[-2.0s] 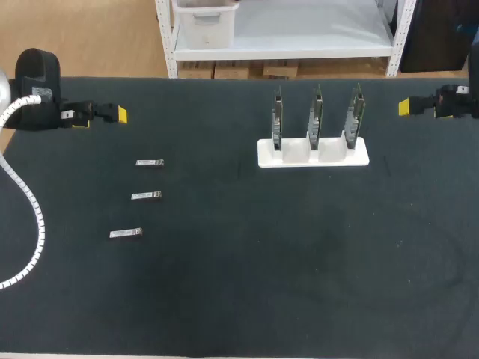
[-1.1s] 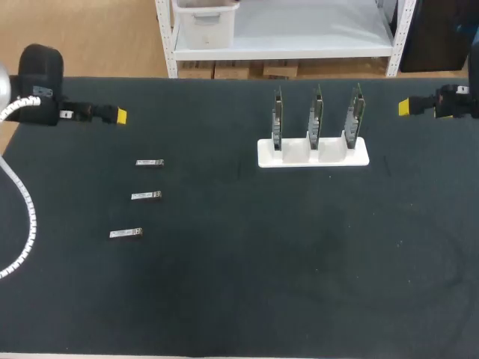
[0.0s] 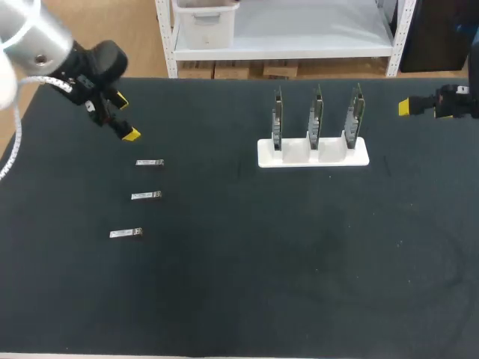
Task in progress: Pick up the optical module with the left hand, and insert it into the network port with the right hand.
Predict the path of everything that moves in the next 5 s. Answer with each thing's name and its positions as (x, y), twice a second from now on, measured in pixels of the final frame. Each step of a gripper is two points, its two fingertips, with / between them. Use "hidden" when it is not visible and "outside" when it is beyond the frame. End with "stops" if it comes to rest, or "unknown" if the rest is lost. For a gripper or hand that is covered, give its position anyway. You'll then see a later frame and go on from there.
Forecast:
small silver optical module: (150, 162) (150, 162) (150, 162) (150, 162) (150, 162) (150, 162) (157, 159) (160, 62) (171, 36) (202, 37) (237, 48)
robot's left gripper: (123, 108)/(134, 137) (127, 126)/(130, 156) (135, 139)/(134, 170) (137, 151)/(137, 183) (140, 152)/(141, 183) (142, 162)/(142, 174) (146, 162)/(147, 167) (152, 72)/(154, 74) (167, 43)/(168, 44) (195, 44)/(196, 47) (237, 54)/(237, 58)

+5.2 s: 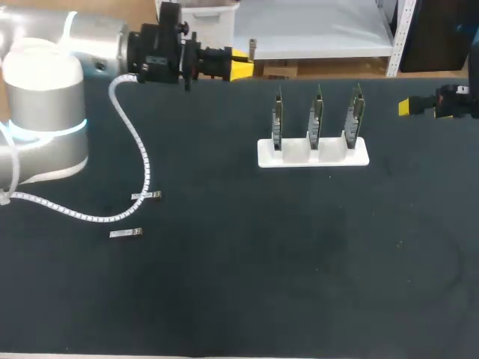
small silver optical module: (251, 55) (272, 60) (289, 67) (290, 66) (281, 63) (273, 62) (276, 70) (280, 78) stops
robot's left gripper: (251, 64)/(251, 68) (272, 69)/(272, 73) (291, 79)/(291, 82) (290, 76)/(291, 79) (282, 68)/(282, 71) (274, 71)/(274, 74) (276, 78)/(276, 81) (279, 86)/(280, 89) stops

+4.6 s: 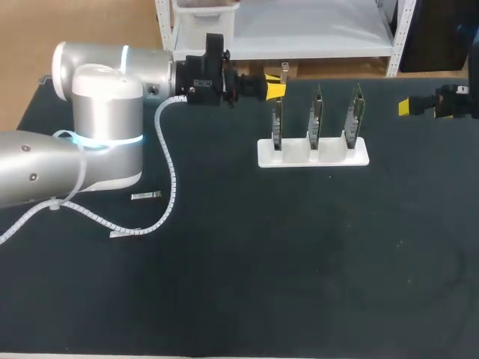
robot's right gripper: (403, 113)/(436, 115) (403, 113)/(436, 115) (403, 108)/(436, 108) (403, 88)/(430, 73) (378, 77)/(391, 51) (351, 79)/(348, 51) (341, 74)/(335, 52) (330, 77)/(325, 53) (315, 78)/(310, 54) (301, 80)/(298, 58) (293, 80)/(288, 57)

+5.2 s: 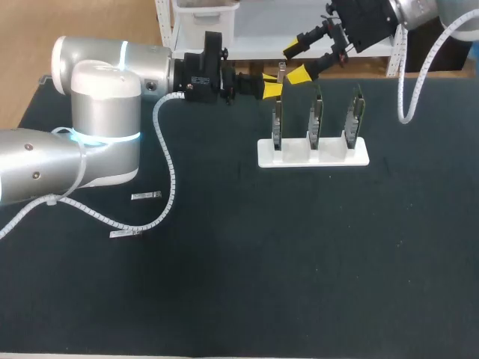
robot's left gripper: (279, 86)/(280, 89) (279, 86)/(280, 89) (279, 86)/(280, 89) (279, 86)/(280, 89) (279, 84)/(281, 90) (277, 76)/(282, 98) (268, 74)/(272, 99) (262, 80)/(265, 105) (262, 88)/(264, 113) (263, 97)/(264, 123) (263, 101)/(264, 127)
robot's right gripper: (290, 80)/(285, 58) (285, 81)/(280, 60) (282, 83)/(276, 61) (279, 76)/(278, 68) (281, 74)/(280, 70) (282, 74)/(281, 71) (282, 76)/(281, 72) (288, 76)/(287, 72) stops

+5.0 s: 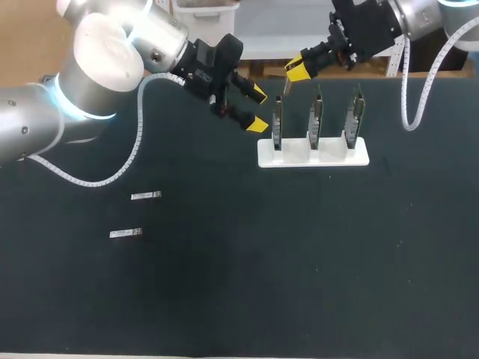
small silver optical module: (289, 81) (288, 81) (287, 81) (287, 82) (284, 82) (281, 83) stops
robot's left gripper: (263, 101)/(264, 127) (265, 105)/(265, 131) (266, 109)/(266, 136) stops
robot's right gripper: (289, 77)/(288, 73) (289, 77)/(288, 73) (288, 76)/(287, 73) (287, 77)/(287, 73) (285, 77)/(284, 73) (280, 78)/(279, 74) stops

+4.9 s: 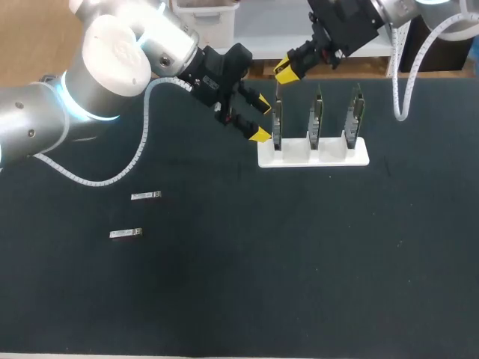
small silver optical module: (278, 85) (278, 85) (278, 85) (278, 85) (278, 88) (278, 90) (278, 94) (278, 101) stops
robot's right gripper: (279, 80)/(278, 76) (277, 80)/(276, 76) (278, 81)/(277, 76) (278, 80)/(277, 76) (277, 83)/(277, 79) (277, 85)/(276, 81) (278, 86)/(277, 82) (277, 89)/(275, 74) (282, 87)/(280, 74) (279, 86)/(279, 85) (276, 88)/(276, 88)

